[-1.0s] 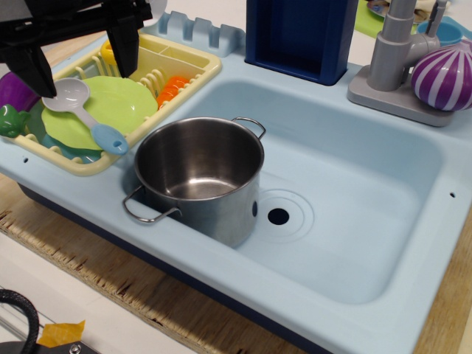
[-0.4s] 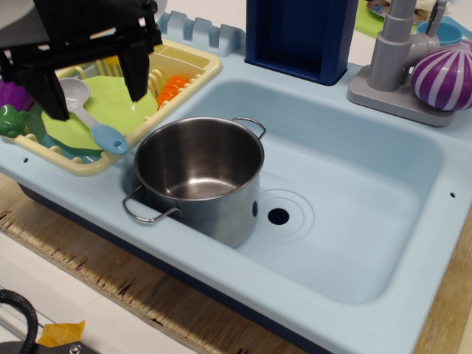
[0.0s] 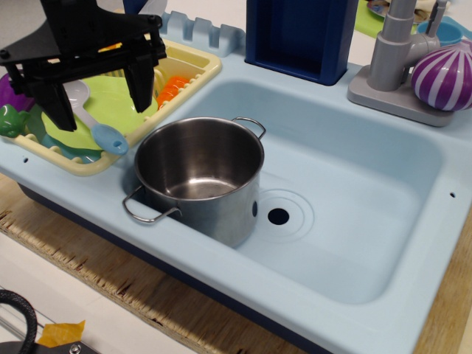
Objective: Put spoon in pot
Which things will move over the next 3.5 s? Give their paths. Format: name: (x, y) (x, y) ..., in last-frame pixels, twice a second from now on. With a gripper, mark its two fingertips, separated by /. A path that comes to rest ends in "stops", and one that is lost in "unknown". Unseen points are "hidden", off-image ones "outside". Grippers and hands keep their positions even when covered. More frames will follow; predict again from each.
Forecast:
grey spoon with blue handle: (85, 116) (85, 116) (85, 112) (86, 103) (120, 83) (174, 114) (206, 150) (210, 184)
black gripper: (69, 130)/(143, 111) (67, 150)/(134, 132) (81, 146)/(130, 133) (79, 136)/(116, 126) (117, 117)/(151, 101) (179, 150)/(211, 124) (221, 178)/(260, 139) (242, 206)/(296, 150)

